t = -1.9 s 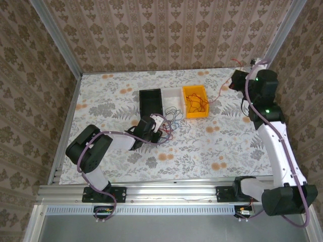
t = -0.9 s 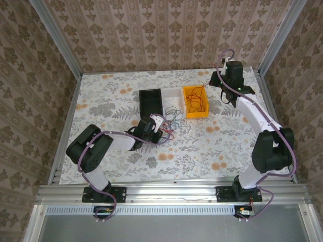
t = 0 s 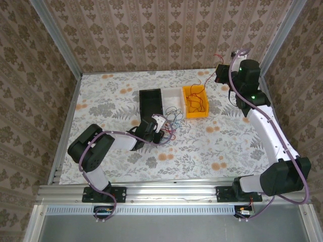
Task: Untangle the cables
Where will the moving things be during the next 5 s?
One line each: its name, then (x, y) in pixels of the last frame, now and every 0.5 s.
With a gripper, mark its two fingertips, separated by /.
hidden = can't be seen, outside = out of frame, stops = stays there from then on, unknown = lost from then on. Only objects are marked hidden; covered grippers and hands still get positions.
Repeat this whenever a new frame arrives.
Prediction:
red cable: (201, 89) (199, 94) (196, 99) (195, 102) stops
black cable: (173, 115) (173, 115) (173, 115) (173, 115) (173, 115) (173, 115) (173, 115) (173, 116) (171, 119) (169, 122) (168, 124)
blue cable: (172, 127) (173, 127) (173, 127) (173, 128) (173, 128) (173, 128) (173, 128) (172, 128) (169, 133) (166, 137) (164, 139)
blue cable: (172, 127) (172, 127) (173, 127) (173, 127) (173, 127) (173, 127) (173, 127) (172, 127) (169, 131) (165, 135) (163, 138)
robot's left gripper: (162, 132)/(162, 132) (163, 132)/(163, 132) (164, 132)/(164, 132) (164, 132)/(164, 132) (164, 132)/(164, 132) (165, 131)/(165, 131) (165, 131)/(165, 131) (165, 131)/(165, 131) (164, 137)/(164, 137) (151, 127)/(159, 132) (147, 128)/(155, 132)
robot's right gripper: (219, 66)/(219, 66) (213, 75)/(213, 75) (214, 77)/(214, 77) (200, 88)/(200, 88) (193, 95)/(193, 95) (194, 97)/(194, 97) (193, 92)/(196, 92) (194, 90)/(200, 90) (176, 122)/(180, 121) (167, 135)/(171, 132) (167, 136)/(169, 135)

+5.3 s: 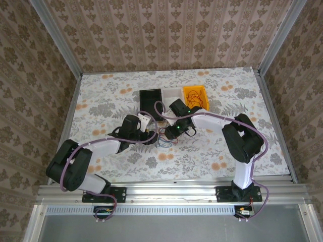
red cable: (169, 136) (170, 136) (174, 130) (184, 123) (213, 114) (212, 98) (202, 96) (194, 100) stops
black cable: (168, 124) (169, 123) (172, 118) (175, 114) stops
blue cable: (165, 139) (166, 139) (170, 134) (174, 131) stops
blue cable: (164, 138) (165, 137) (169, 132) (174, 129) stops
robot's left gripper: (148, 131)/(157, 135) (151, 131)/(159, 135) (160, 129)/(168, 134) (168, 127)/(168, 127) (154, 129)/(154, 129) (155, 131)/(155, 131) (157, 131)/(158, 131) (157, 131)/(157, 131) (157, 131)/(157, 131) (157, 130)/(158, 130) (156, 127)/(156, 127)
robot's right gripper: (167, 136)/(169, 135) (170, 135)/(170, 135) (173, 123)/(173, 123) (180, 121)/(180, 121) (211, 116)/(211, 116) (215, 103)/(215, 103) (196, 87)/(196, 87) (189, 99)/(189, 99) (190, 97)/(194, 98) (187, 96)/(193, 96) (175, 117)/(181, 116)

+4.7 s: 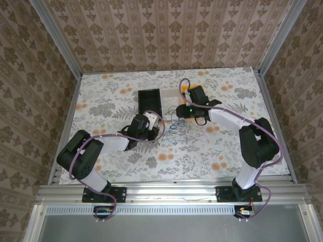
black cable: (174, 114) (174, 114) (174, 114) (174, 114) (174, 114) (174, 114) (173, 114) (171, 111) (166, 104) (161, 94) (156, 90)
robot's left gripper: (157, 130)/(157, 130) (154, 121)/(155, 121) (153, 100)/(153, 100) (147, 90)/(157, 91) (172, 100)/(180, 105) (173, 104)/(179, 108) (176, 106)/(176, 106) (169, 98)/(169, 98) (163, 95)/(163, 95) (151, 83)/(151, 83) (150, 79)/(150, 79)
robot's right gripper: (179, 112)/(185, 111) (176, 117)/(182, 116) (179, 109)/(185, 108) (184, 112)/(190, 111) (196, 106)/(202, 107) (198, 107)/(203, 108) (196, 108)/(201, 109) (180, 125)/(186, 125) (177, 126)/(182, 126) (183, 131)/(185, 130) (186, 131)/(187, 130)

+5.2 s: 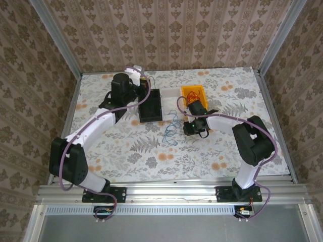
black cable: (154, 90) (151, 99) (151, 102) (150, 104) stops
blue cable: (173, 132) (173, 132) (173, 132) (173, 132) (173, 132) (173, 133) (189, 127) (196, 128) (204, 131) (211, 133) (213, 134)
blue cable: (174, 126) (174, 126) (174, 126) (174, 126) (174, 126) (174, 127) (184, 122) (192, 124) (199, 126) (206, 129) (209, 131)
robot's left gripper: (149, 80)/(149, 80) (147, 83)/(147, 83) (144, 88)/(153, 88) (151, 96)/(160, 99) (159, 125)/(166, 130) (157, 124)/(165, 130) (161, 125)/(168, 130) (170, 119)/(177, 124) (179, 114)/(186, 120) (189, 118)/(195, 124) (201, 123)/(206, 130)
robot's right gripper: (186, 131)/(188, 131) (186, 132)/(188, 131) (187, 132)/(188, 131) (184, 130)/(187, 129) (175, 134)/(180, 132) (177, 135)/(177, 135) (200, 123)/(200, 123) (207, 127)/(207, 127) (222, 133)/(222, 133) (219, 135)/(219, 135) (218, 133)/(218, 133)

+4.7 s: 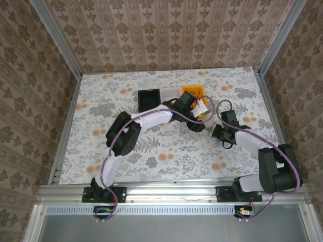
blue cable: (212, 134) (213, 133) (216, 113) (214, 103) (213, 93) (211, 83) (212, 81) (213, 78) (215, 76) (209, 82) (212, 94)
blue cable: (208, 131) (209, 131) (212, 125) (203, 126) (194, 128) (186, 130) (192, 128) (199, 126) (206, 124) (183, 125) (166, 132)
robot's left gripper: (198, 120)/(203, 127) (201, 122)/(206, 130) (202, 124)/(206, 130) (191, 125)/(195, 128) (177, 129)/(181, 133) (165, 139)/(165, 139) (158, 137)/(163, 141) (187, 112)/(194, 122) (200, 118)/(200, 119) (181, 125)/(181, 125) (157, 139)/(157, 139)
robot's right gripper: (218, 134)/(218, 134) (219, 127)/(219, 127) (228, 92)/(228, 92) (238, 70)/(239, 70) (236, 52)/(237, 52) (239, 43)/(240, 43) (240, 38)/(241, 38) (234, 36)/(235, 36) (232, 31)/(233, 31) (229, 40)/(230, 40) (256, 45)/(257, 45)

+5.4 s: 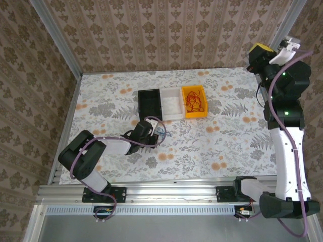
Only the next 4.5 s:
blue cable: (222, 104) (213, 112) (208, 120) (208, 120) (207, 120) (206, 121) (204, 113) (202, 98) (200, 83) (178, 92)
blue cable: (162, 133) (161, 133) (161, 133) (173, 109) (175, 101) (173, 101) (172, 100) stops
robot's left gripper: (155, 136)/(155, 136) (154, 135)/(154, 135) (156, 133)/(156, 133) (169, 97)/(169, 97) (169, 97)/(172, 98) (159, 92)/(170, 94) (154, 99)/(166, 99) (144, 102)/(156, 100) (135, 104)/(146, 101) (125, 108)/(136, 104)
robot's right gripper: (256, 45)/(257, 45) (220, 36)/(221, 36) (214, 92)/(217, 94) (216, 98)/(219, 100) (215, 98)/(220, 101) (207, 114)/(212, 117) (206, 119)/(210, 121) (215, 105)/(215, 105) (203, 75)/(203, 75) (181, 83)/(181, 83)

